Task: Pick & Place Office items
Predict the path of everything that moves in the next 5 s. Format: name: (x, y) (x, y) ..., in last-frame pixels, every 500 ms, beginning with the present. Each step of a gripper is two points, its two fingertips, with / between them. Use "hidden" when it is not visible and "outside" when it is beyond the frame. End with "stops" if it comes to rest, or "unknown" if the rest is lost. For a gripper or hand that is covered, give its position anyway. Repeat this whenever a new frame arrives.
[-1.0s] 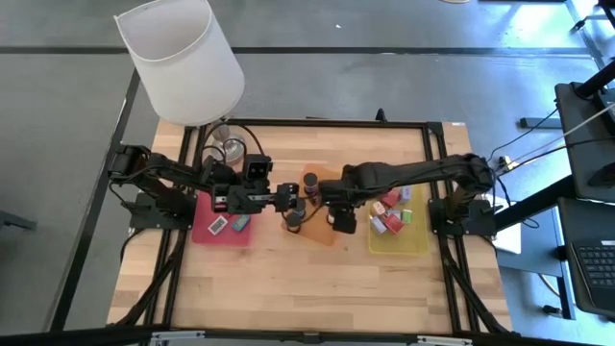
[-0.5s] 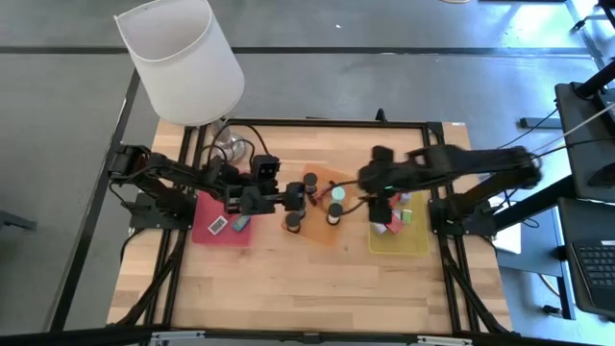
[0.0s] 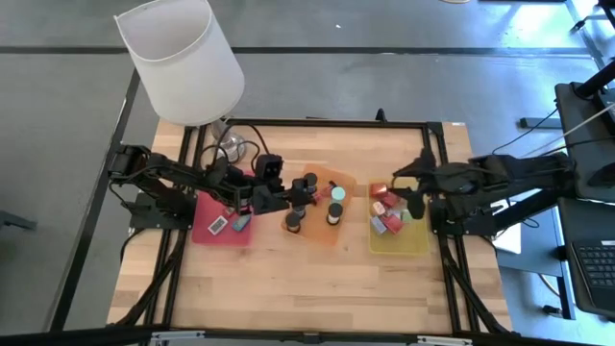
robot's left gripper: (311, 201)/(289, 206) (311, 198)/(290, 206) (321, 195)/(305, 203) (326, 194)/(313, 202) (326, 192)/(313, 203) (325, 189)/(314, 206) (335, 188)/(330, 204) (299, 187)/(290, 201) (259, 175)/(254, 187) (250, 175)/(248, 187) (244, 171)/(245, 184)
robot's right gripper: (388, 189)/(392, 175) (401, 175)/(406, 163) (391, 183)/(394, 173) (385, 188)/(387, 179) (382, 191)/(384, 183) (383, 185)/(386, 180) stops

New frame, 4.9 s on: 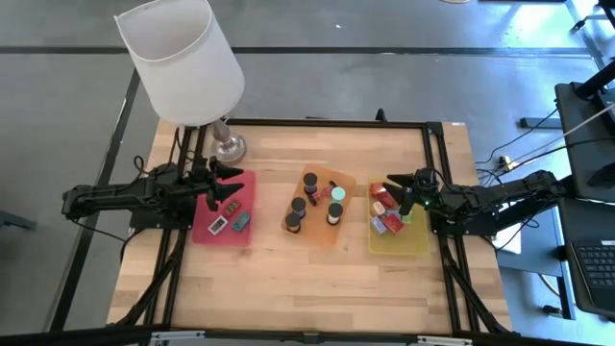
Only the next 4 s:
robot's left gripper: (244, 172)/(245, 185) (244, 170)/(245, 183) (245, 169)/(247, 183) (230, 153)/(240, 162) stops

